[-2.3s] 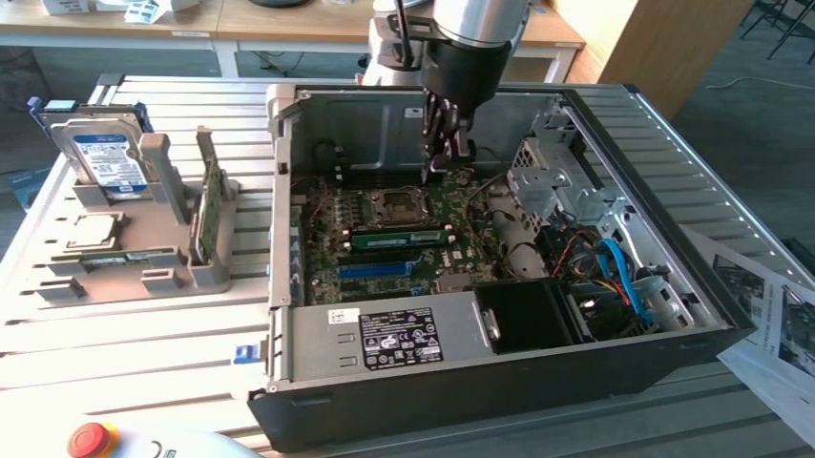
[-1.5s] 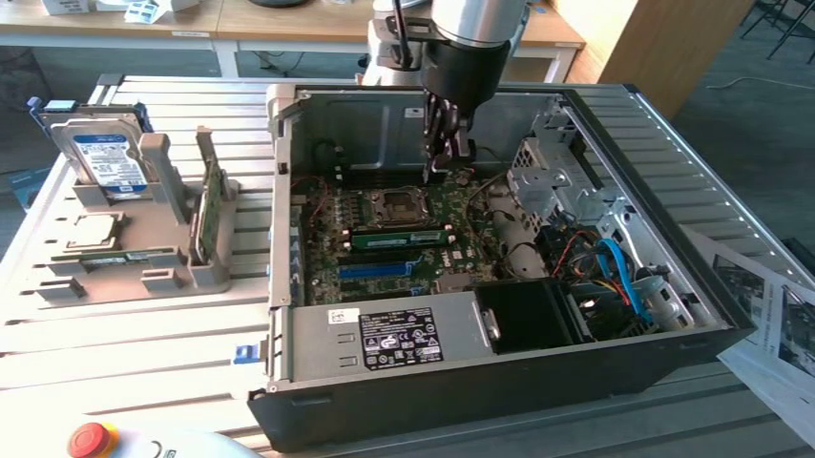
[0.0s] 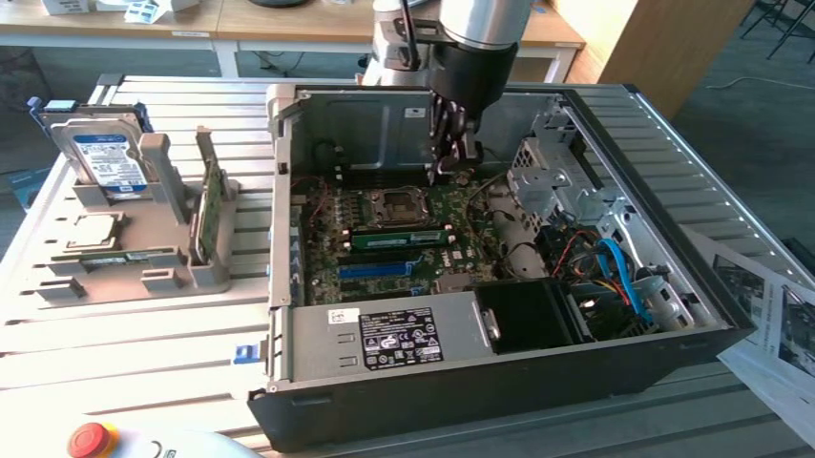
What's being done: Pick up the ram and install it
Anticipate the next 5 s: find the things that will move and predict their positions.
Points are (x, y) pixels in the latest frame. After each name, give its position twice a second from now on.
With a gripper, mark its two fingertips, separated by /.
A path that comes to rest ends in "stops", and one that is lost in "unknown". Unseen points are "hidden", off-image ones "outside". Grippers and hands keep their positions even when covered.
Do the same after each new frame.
gripper: (438, 183)/(438, 183) (443, 183)/(443, 183) (449, 183)/(449, 183) (456, 183)/(456, 183) (462, 182)/(462, 182) (469, 182)/(469, 182) stops

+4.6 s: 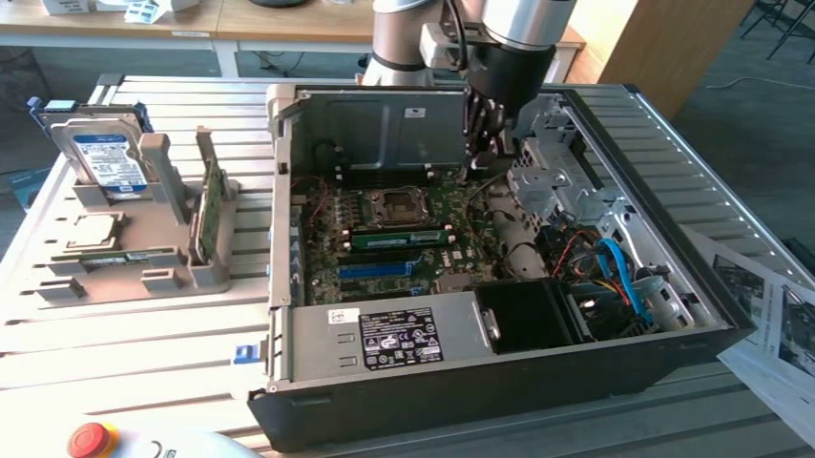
gripper: (470, 178)/(470, 178) (469, 181)/(469, 181) (469, 183)/(469, 183) (468, 185)/(468, 185) (467, 188)/(467, 188) (466, 191)/(466, 191) (465, 194)/(465, 194) (464, 197)/(465, 197) (464, 199)/(464, 200) stops

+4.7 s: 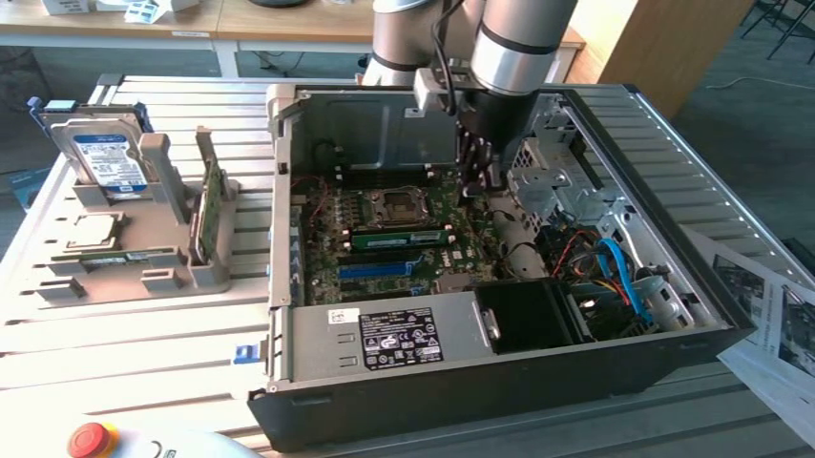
gripper: (462, 204)/(462, 204) (461, 207)/(461, 207) (460, 209)/(460, 209) (460, 212)/(460, 212) (459, 214)/(459, 214) (459, 215)/(459, 215) (458, 216)/(458, 216) (457, 219)/(457, 219) stops

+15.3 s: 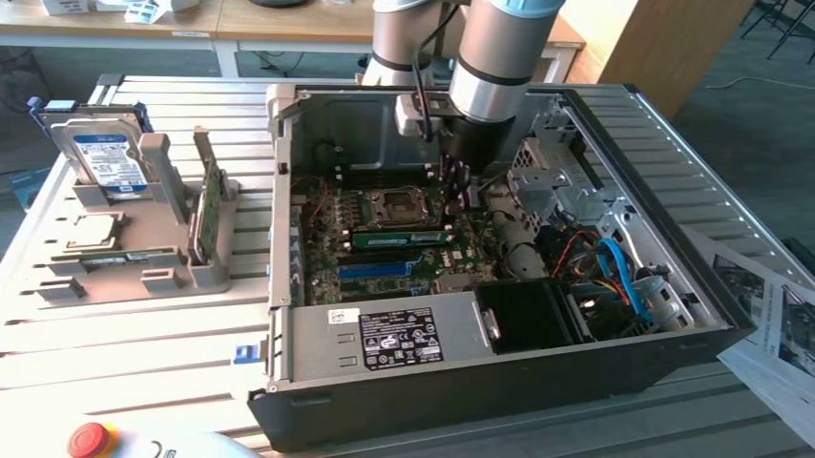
gripper: (445, 221)/(445, 221) (438, 220)/(438, 220) (430, 219)/(430, 219) (423, 218)/(423, 218) (414, 218)/(414, 219) (404, 219)/(404, 219) (398, 219)/(398, 219) stops

